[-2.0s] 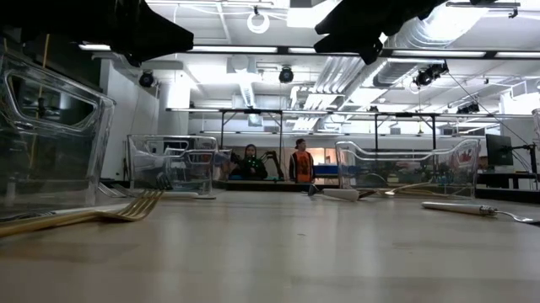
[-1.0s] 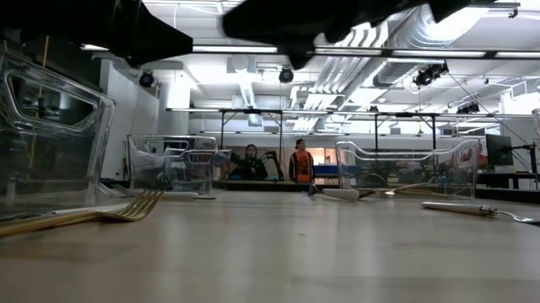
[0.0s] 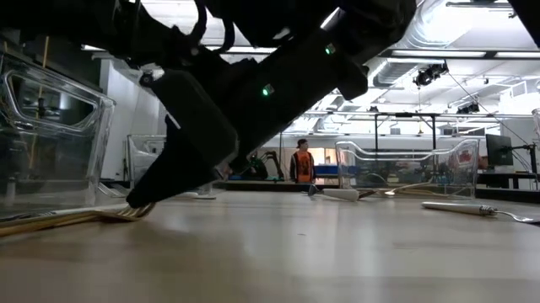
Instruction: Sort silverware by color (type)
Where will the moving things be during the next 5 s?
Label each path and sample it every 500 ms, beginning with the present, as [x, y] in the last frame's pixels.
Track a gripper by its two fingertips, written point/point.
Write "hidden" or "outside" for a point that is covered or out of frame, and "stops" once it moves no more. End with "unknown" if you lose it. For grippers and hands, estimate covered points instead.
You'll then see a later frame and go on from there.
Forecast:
gold fork: [76, 218] [84, 173] [166, 174] [217, 177] [229, 179] [229, 178] [229, 178] [229, 178] [225, 181] [224, 185] [251, 199]
white-handled spoon: [59, 218] [59, 218] [59, 218] [59, 218] [59, 218] [59, 218] [66, 220] [77, 224] stops
robot's left gripper: [192, 50]/[193, 44] [192, 51]/[192, 46] [192, 53]/[192, 48] [191, 54]/[192, 49] [191, 54]/[192, 49] [182, 101]/[179, 97] [193, 144]/[189, 138] [196, 163]/[192, 162] [186, 162]/[178, 162] [178, 151]/[173, 153] [181, 152]/[176, 152]
robot's right gripper: [134, 200]/[134, 200] [175, 209]/[175, 209] [244, 220]/[244, 220] [283, 204]/[283, 204] [291, 207]/[291, 207] [289, 207]/[289, 207] [288, 207]/[288, 207] [288, 207]/[288, 207] [280, 204]/[280, 204] [270, 204]/[270, 204] [258, 202]/[258, 202]

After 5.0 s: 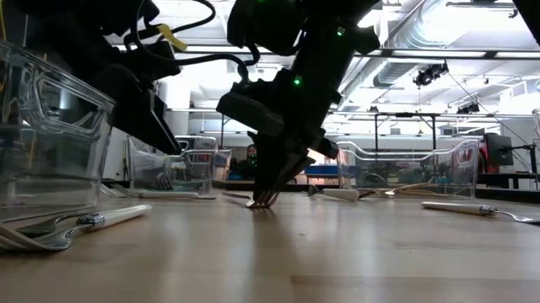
gold fork: [251, 199] [245, 188] [252, 197] [255, 200] [255, 200] [254, 200] [255, 199] [273, 182] [307, 128] [309, 62] [307, 15]
clear plastic bin: [50, 136] [60, 131] [56, 133] stops
robot's left gripper: [181, 152]/[176, 152] [210, 147]/[205, 151] [209, 147]/[203, 150] [197, 113]/[189, 110] [192, 65]/[181, 52] [192, 63]/[180, 50] [192, 64]/[181, 50] [192, 64]/[181, 50] [192, 54]/[180, 37] [211, 25]/[204, 7] [226, 11]/outside
robot's right gripper: [258, 202]/[258, 202] [273, 207]/[273, 207] [275, 203]/[275, 203] [266, 169]/[266, 168] [226, 166]/[239, 167] [238, 204]/[253, 201] [259, 208]/[261, 207] [297, 185]/[297, 185] [321, 150]/[321, 150] [300, 9]/[301, 10] [298, 7]/[298, 7]

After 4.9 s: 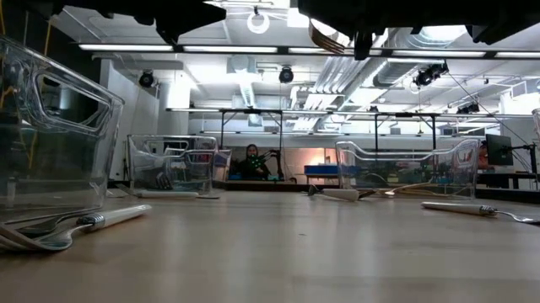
gold fork: [307, 15] [306, 16] [305, 17] [304, 20] [302, 26] [300, 31] [300, 34] stops
robot's left gripper: [226, 12]/outside [222, 12]/outside [217, 17]/[211, 1] [183, 23]/[176, 6] [176, 20]/[166, 0] [174, 13]/outside [175, 14]/outside [176, 19]/outside stops
robot's right gripper: [299, 7]/[299, 7] [298, 10]/[298, 10] [298, 13]/[298, 13] [298, 16]/[298, 17] [297, 21]/[297, 21] [297, 35]/[297, 35] [296, 33]/[296, 34] [296, 37]/[296, 38] stops

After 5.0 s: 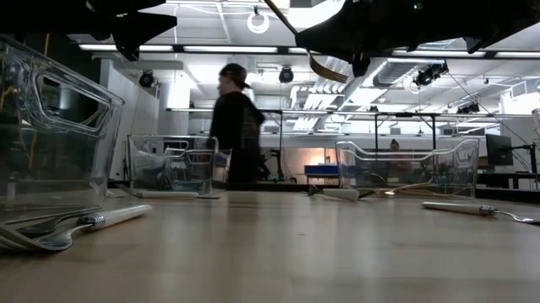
gold fork: [298, 35] [298, 35] [299, 35] [299, 32] [292, 40] [365, 80] [401, 140] [407, 170] [409, 191] stops
robot's right gripper: [296, 40]/[296, 40] [296, 38]/[296, 38] [295, 37]/[296, 37] [295, 34]/[295, 35] [286, 45]/[286, 45] [378, 81]/[378, 81] [420, 143]/[420, 143] [401, 157]/[401, 156] [406, 148]/[407, 144] [391, 94]/[397, 96] [404, 115]/[413, 119]

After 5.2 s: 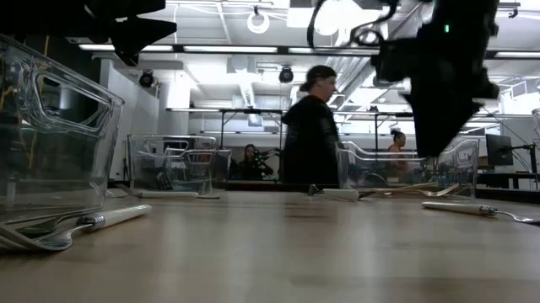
white-handled fork: [479, 210] [479, 210] [479, 210] [481, 210] [478, 210] [464, 209] [452, 207] [441, 208] [432, 209] stops
robot's right gripper: [421, 161]/[431, 160] [442, 192]/[450, 186] [444, 186]/[456, 184] [441, 208]/[453, 208] [443, 221]/[453, 219] [434, 217]/[438, 216] [401, 207]/[403, 207] [385, 191]/[385, 191] [364, 182]/[364, 182] [348, 172]/[348, 172] [327, 156]/[327, 156]

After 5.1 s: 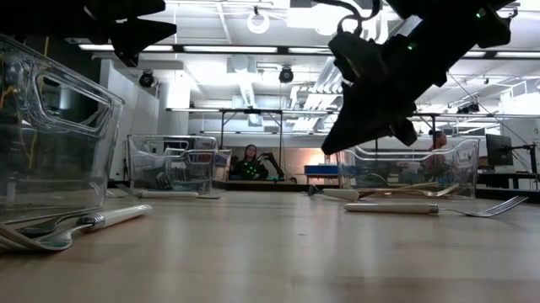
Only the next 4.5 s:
white-handled fork: [432, 209] [432, 209] [432, 209] [432, 209] [432, 209] [435, 209] [435, 208] [411, 195] [434, 221] [451, 230]
robot's right gripper: [323, 151]/[323, 151] [290, 109]/[290, 109] [307, 88]/[307, 88] [446, 138]/[437, 144] [449, 194]/[440, 191] [460, 227]/[452, 220] [461, 226]/[460, 225] [444, 214]/[444, 214] [394, 147]/[394, 147] [401, 115]/[398, 123]

